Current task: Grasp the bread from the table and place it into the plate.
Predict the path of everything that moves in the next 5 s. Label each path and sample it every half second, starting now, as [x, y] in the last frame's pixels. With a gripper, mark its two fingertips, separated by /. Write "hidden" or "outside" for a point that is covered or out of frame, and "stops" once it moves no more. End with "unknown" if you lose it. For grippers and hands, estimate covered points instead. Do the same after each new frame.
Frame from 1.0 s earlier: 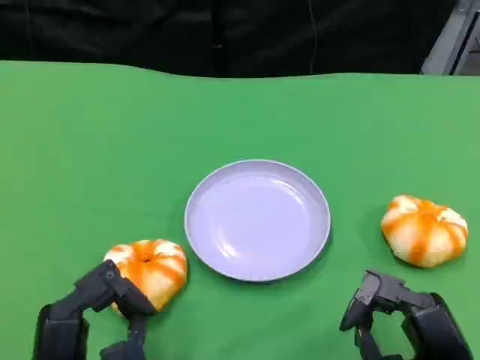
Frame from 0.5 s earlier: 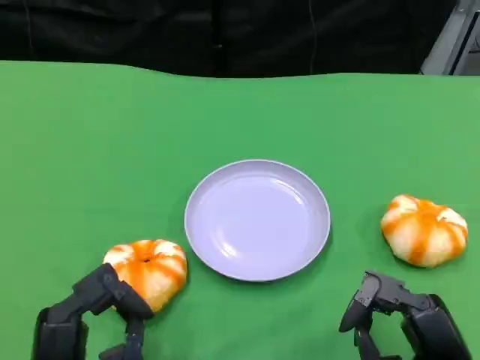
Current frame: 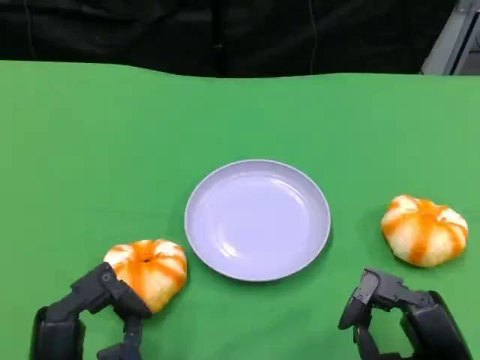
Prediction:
orange-striped bread bun: [145, 277] [145, 277] [145, 277] [145, 277] [145, 277] [145, 277] [145, 277] [145, 277] [145, 277] [148, 270] [154, 268]
left gripper: [135, 311]/[150, 314] [133, 309]/[149, 312] [161, 300]/[161, 268] [173, 324]/[151, 233] [175, 329]/[154, 223] [170, 327]/[163, 220] [164, 329]/[168, 228] [156, 326]/[162, 236] [149, 322]/[156, 243] [156, 308]/[161, 238] [159, 301]/[169, 247]

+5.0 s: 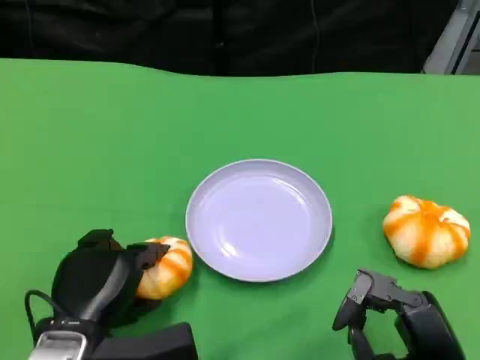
orange-striped bread bun: [154, 268] [159, 264] [172, 244] [199, 216] [227, 200] [246, 199] [254, 200] [254, 203] stops
left gripper: [159, 301]/[169, 247] [158, 298]/[172, 245] [165, 280]/[182, 228] [192, 250]/[209, 200] [222, 232]/[237, 182] [242, 236]/[258, 179] [252, 243]/[264, 173] [254, 252]/[261, 166] [240, 265]/[245, 174] [202, 283]/[210, 207] [151, 292]/[179, 273]

